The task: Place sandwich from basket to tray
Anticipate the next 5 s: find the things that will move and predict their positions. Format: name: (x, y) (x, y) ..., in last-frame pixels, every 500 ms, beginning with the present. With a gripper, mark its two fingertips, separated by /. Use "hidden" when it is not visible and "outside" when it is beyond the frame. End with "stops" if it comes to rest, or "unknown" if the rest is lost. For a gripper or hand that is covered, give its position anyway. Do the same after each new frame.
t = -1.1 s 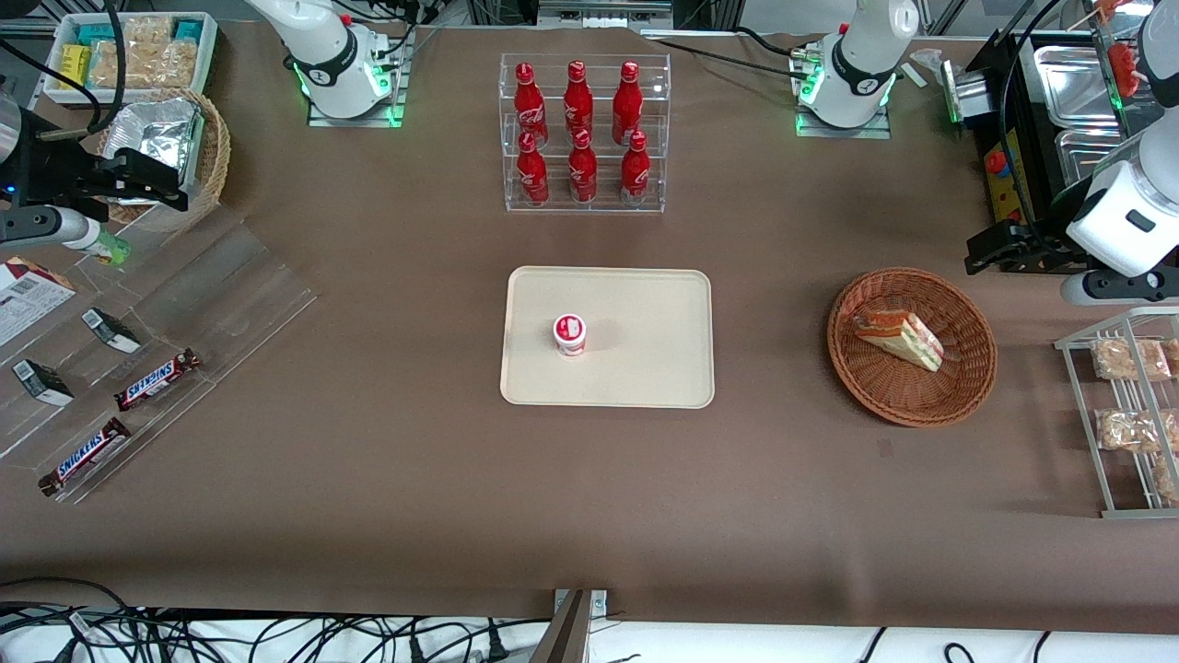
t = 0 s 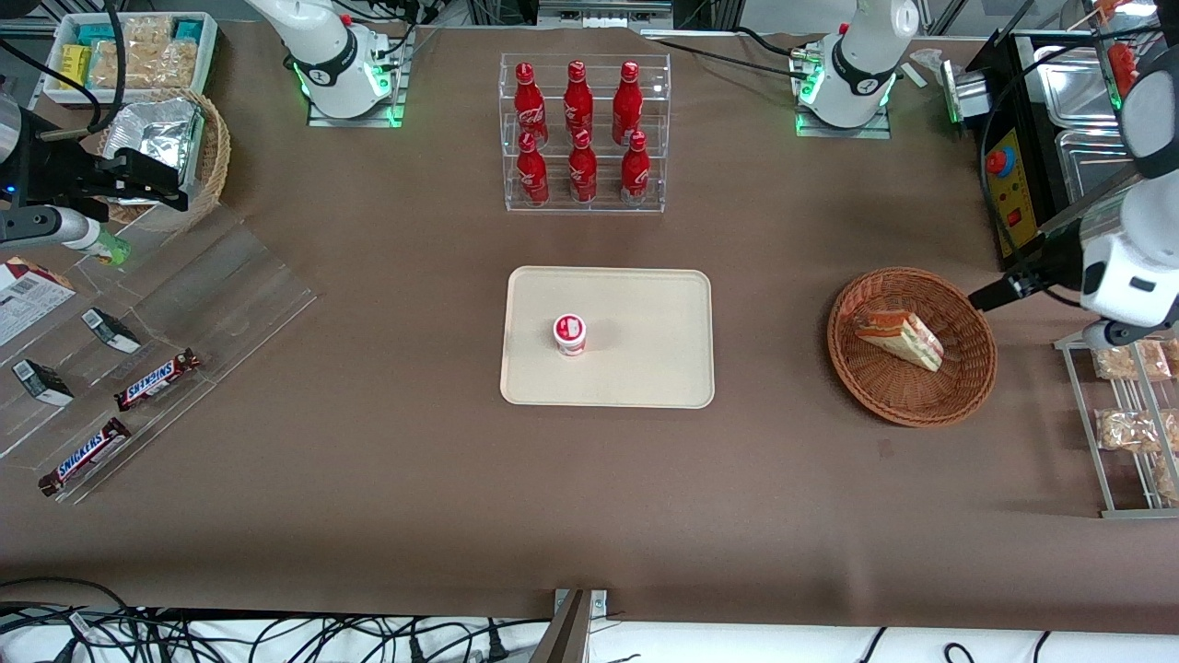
wrapped triangular sandwich: (899, 337) (899, 337) (899, 337) (899, 337) (901, 340) (915, 342) (927, 342) (820, 328) (736, 321) (673, 318) (666, 325)
gripper: (974, 304)/(1029, 276) (942, 339)/(974, 296) (912, 356)/(932, 313) (893, 353)/(912, 313) (897, 343)/(905, 327) (925, 336)/(932, 327) (924, 332)/(935, 325) (816, 310)/(829, 307) (713, 292)/(725, 293) (666, 298)/(675, 299) (656, 312)/(664, 314)

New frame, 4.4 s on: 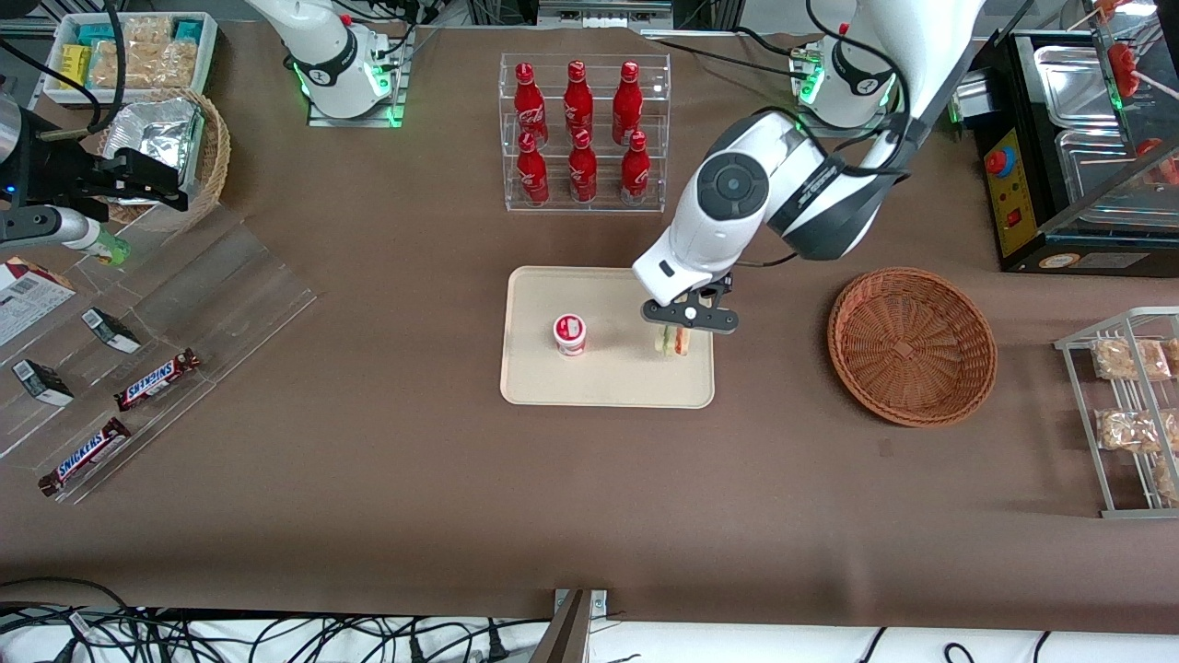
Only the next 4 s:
wrapped triangular sandwich: (674, 317) (668, 323) (661, 330) stops
gripper: (671, 296)/(681, 297) (657, 309)/(666, 310) (652, 319)/(663, 321) (638, 324)/(676, 325) (684, 355)/(739, 342) (783, 346)/(839, 317) (867, 332)/(926, 307) (991, 282)/(1063, 274) (998, 264)/(1074, 275)

